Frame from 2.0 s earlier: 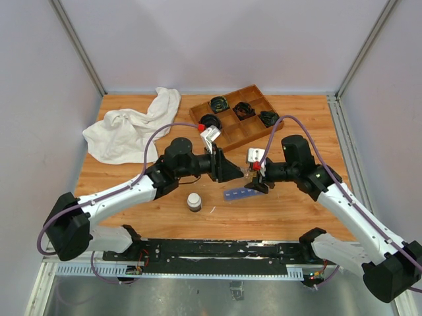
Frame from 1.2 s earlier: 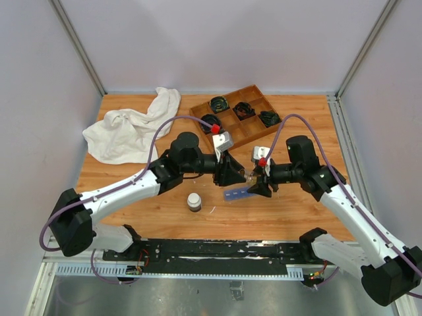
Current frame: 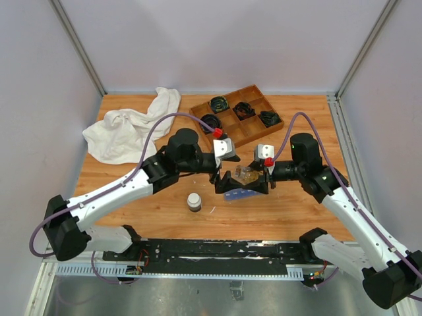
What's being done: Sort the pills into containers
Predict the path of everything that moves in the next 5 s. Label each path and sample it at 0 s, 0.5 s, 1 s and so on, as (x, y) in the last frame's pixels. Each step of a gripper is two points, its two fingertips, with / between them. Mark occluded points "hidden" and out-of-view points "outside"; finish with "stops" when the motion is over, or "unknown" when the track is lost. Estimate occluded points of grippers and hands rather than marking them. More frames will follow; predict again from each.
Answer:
robot's left gripper: (240, 161)/(244, 186) (230, 165)/(235, 190) (227, 165)/(237, 179) (235, 165)/(244, 175) (240, 168)/(244, 173) (241, 167)/(247, 172) (244, 168)/(249, 174) (245, 166)/(247, 176) (240, 158)/(245, 183) (224, 165)/(233, 188) (230, 158)/(243, 169)

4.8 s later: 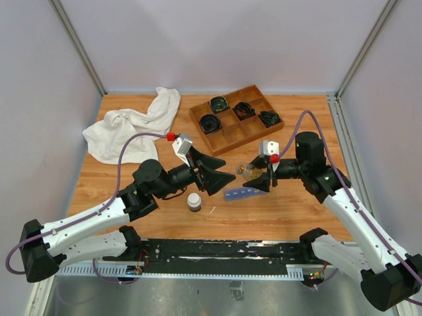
robot's left gripper: (226, 162)/(235, 175) (235, 157)/(250, 166) (238, 160)/(251, 168) (242, 164)/(250, 169) (246, 168)/(252, 175) (248, 168)/(248, 179) (230, 158)/(235, 187) (234, 164)/(245, 177) (237, 158)/(252, 167) (244, 164)/(252, 170) (246, 165)/(253, 171)

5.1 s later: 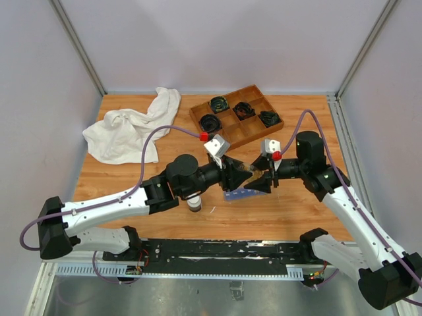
robot's left gripper: (247, 167)/(253, 174) (246, 172)/(247, 184) (240, 168)/(242, 195) (229, 167)/(236, 182) (242, 155)/(257, 166) (243, 160)/(257, 170) (249, 166)/(256, 173) (251, 169)/(253, 180) (246, 165)/(250, 192) (225, 165)/(234, 183) (236, 159)/(253, 171)

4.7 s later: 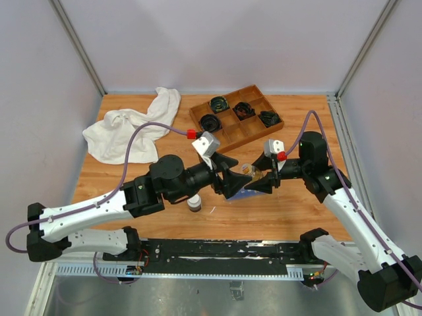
robot's left gripper: (237, 160)/(251, 175) (240, 159)/(256, 170) (248, 164)/(256, 170) (250, 168)/(255, 177) (251, 169)/(250, 181) (241, 162)/(241, 191) (215, 169)/(221, 192) (217, 170)/(223, 185) (226, 169)/(236, 185) (229, 165)/(240, 181) (230, 162)/(243, 177)

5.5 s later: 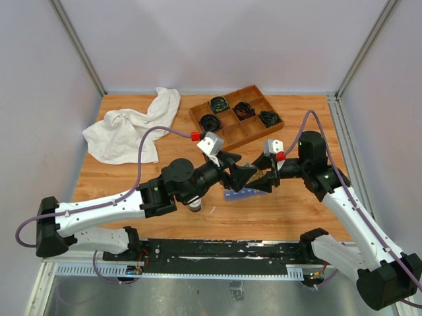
robot's left gripper: (242, 156)/(257, 168) (244, 162)/(255, 170) (249, 168)/(254, 176) (243, 161)/(249, 188) (226, 162)/(234, 180) (240, 159)/(252, 168) (247, 165)/(253, 170) (249, 168)/(252, 177) (249, 156)/(247, 185) (229, 155)/(234, 181) (228, 157)/(241, 174)

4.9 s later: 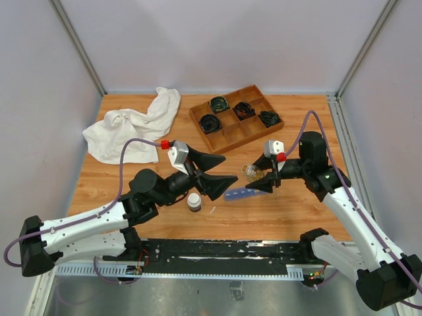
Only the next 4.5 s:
robot's left gripper: (226, 158)/(237, 176) (234, 156)/(250, 169) (244, 161)/(255, 171) (249, 165)/(255, 171) (250, 165)/(252, 174) (233, 141)/(242, 168) (237, 158)/(253, 171) (242, 158)/(258, 167) (247, 163)/(257, 169) (250, 163)/(256, 170)

